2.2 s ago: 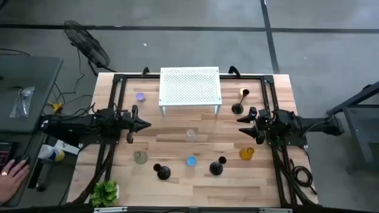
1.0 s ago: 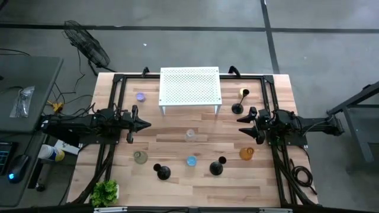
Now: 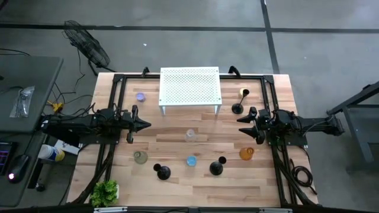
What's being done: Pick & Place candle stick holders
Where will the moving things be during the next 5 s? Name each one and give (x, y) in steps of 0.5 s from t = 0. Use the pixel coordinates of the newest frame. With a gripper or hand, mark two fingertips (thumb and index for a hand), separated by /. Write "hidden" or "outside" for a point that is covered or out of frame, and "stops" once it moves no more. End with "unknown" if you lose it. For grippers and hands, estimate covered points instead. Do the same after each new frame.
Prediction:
robot's left gripper: (151, 125)/(151, 125) (151, 125)/(151, 125) (151, 126)/(151, 126) (150, 120)/(150, 123) (141, 113)/(140, 120) (142, 124)/(142, 126) (134, 132)/(137, 134) (133, 140)/(135, 143) (135, 147)/(134, 151) (136, 146)/(135, 151) (138, 148)/(137, 152)

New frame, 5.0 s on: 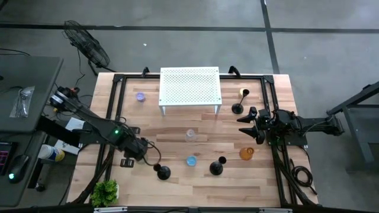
green glass candlestick holder: (140, 157) (140, 157) (140, 157) (140, 157) (140, 157) (140, 157) (139, 158) (141, 145) (145, 129) (148, 113) (156, 94)
robot's left gripper: (138, 148)/(137, 152) (139, 147)/(138, 153) (140, 146)/(139, 153) (140, 147)/(139, 154) (139, 149)/(139, 154) (138, 152)/(138, 153) (135, 154)/(135, 155) (133, 153)/(133, 154) (136, 136)/(137, 137) (142, 109)/(143, 110) (153, 76)/(154, 76)

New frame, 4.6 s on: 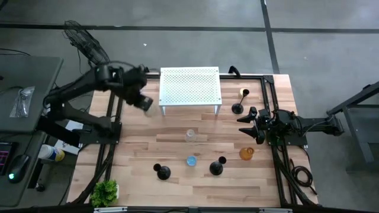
green glass candlestick holder: (149, 110) (158, 90) (167, 73) (172, 70) (174, 71) (173, 73) stops
human hand: outside outside outside outside outside (165, 209)/(156, 205) (170, 207)/(163, 201) (175, 207)/(167, 198) (177, 207)/(168, 196) (178, 206)/(169, 196) (178, 202)/(167, 197)
robot's left gripper: (144, 104)/(145, 104) (155, 71)/(156, 72) (163, 68)/(163, 68) (166, 65)/(167, 65) (169, 66)/(169, 66) (168, 68)/(168, 68) (166, 69)/(166, 69) (168, 68)/(169, 68) stops

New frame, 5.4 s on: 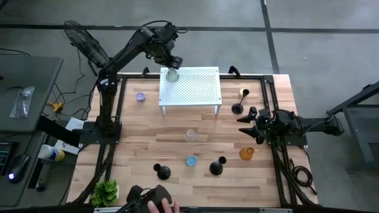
robot's left gripper: (168, 65)/(171, 66) (166, 65)/(169, 66) (164, 69)/(167, 72) (173, 96)/(175, 100) (177, 119)/(179, 123) (185, 127)/(186, 131) (190, 127)/(191, 131) (189, 129)/(190, 133) (190, 132)/(190, 132) stops

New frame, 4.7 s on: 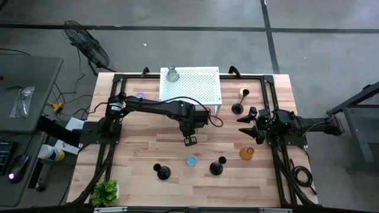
robot's left gripper: (190, 133)/(190, 133) (190, 129)/(191, 130) (189, 131)/(189, 131) (189, 129)/(189, 129) (189, 124)/(190, 127) (189, 123)/(190, 127) (186, 121)/(188, 126) (182, 127)/(186, 131) (185, 131)/(190, 134) stops

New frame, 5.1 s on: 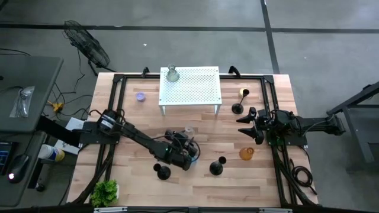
clear glass candlestick holder: (189, 133) (189, 132) (189, 132) (189, 132) (188, 132) (187, 131) (187, 129) (188, 127) (190, 123) (196, 107) (194, 88)
robot's left gripper: (186, 131)/(194, 137) (186, 129)/(194, 135) (186, 126)/(194, 132) (185, 124)/(194, 129) (186, 125)/(194, 129) (188, 126)/(192, 128) (188, 126)/(192, 128) (188, 123)/(192, 125) (191, 117)/(195, 119) (197, 102)/(201, 106) (192, 80)/(197, 83)

